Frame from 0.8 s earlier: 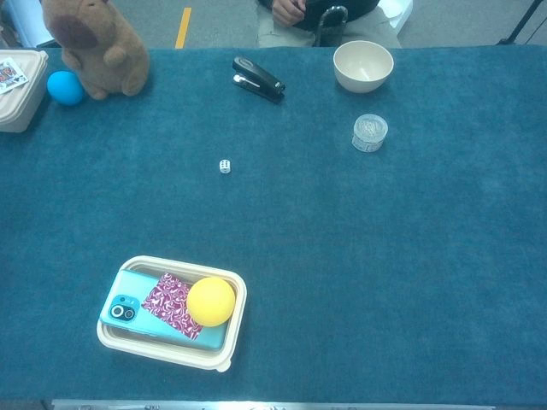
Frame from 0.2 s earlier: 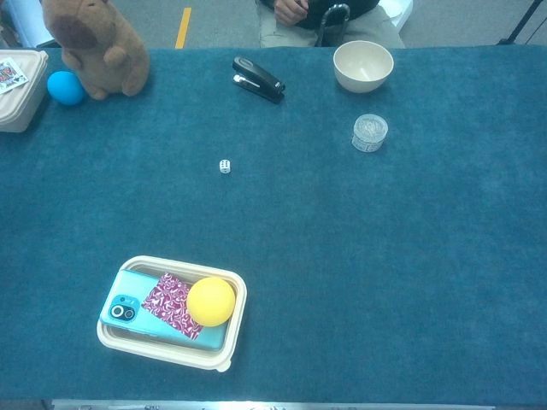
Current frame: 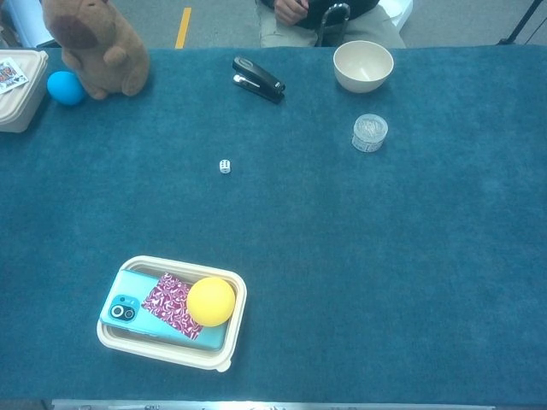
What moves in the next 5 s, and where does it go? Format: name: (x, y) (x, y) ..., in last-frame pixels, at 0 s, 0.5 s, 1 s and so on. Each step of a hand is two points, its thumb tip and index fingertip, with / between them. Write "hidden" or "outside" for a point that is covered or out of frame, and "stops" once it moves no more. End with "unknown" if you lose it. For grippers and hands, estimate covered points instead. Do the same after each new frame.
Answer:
small white die: (225, 167) (225, 167) (225, 167) (225, 167) (225, 167) (225, 165) (225, 159) (225, 152) stops
white and black robot hand: outside outside (129, 186)/(158, 134) (181, 188)/(199, 161) (208, 193)/(222, 171) (221, 193)/(233, 173) (217, 184)/(227, 167) (216, 170)/(226, 153) (227, 160)/(235, 141) (231, 160)/(238, 143) (227, 162)/(233, 145)
human hand on the left: (307, 6)/(306, 15) (303, 4)/(302, 13) (296, 2)/(295, 11) (283, 1)/(284, 9) outside (311, 19)/(315, 30) (332, 27)/(335, 37) (353, 29)/(357, 37) (353, 30)/(356, 38) (323, 29)/(327, 39) (279, 24)/(283, 35)
human hand on the right: outside outside outside outside outside (343, 2)/(336, 10) (364, 5)/(357, 19) (387, 4)/(381, 18) (386, 5)/(379, 17) (357, 5)/(347, 19) (310, 5)/(298, 19)

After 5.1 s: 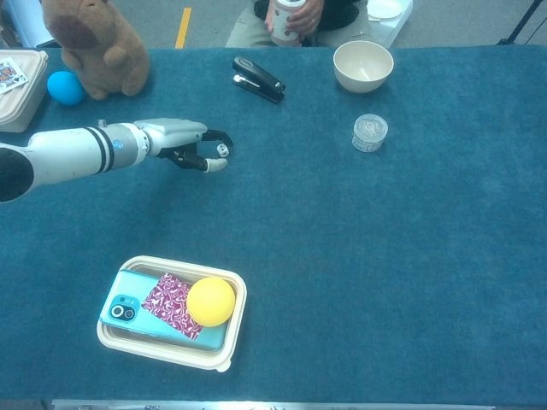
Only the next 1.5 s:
white and black robot hand: (227, 162)/(232, 145) (212, 162)/(218, 145) (200, 140)/(207, 119) (130, 88)/(136, 55)
human hand on the left: (270, 22)/(274, 34) (257, 20)/(262, 33) (277, 20)/(281, 33) (300, 16)/(304, 28)
human hand on the right: (300, 5)/(288, 19) (286, 4)/(272, 17) (308, 3)/(294, 18) (336, 3)/(324, 19)

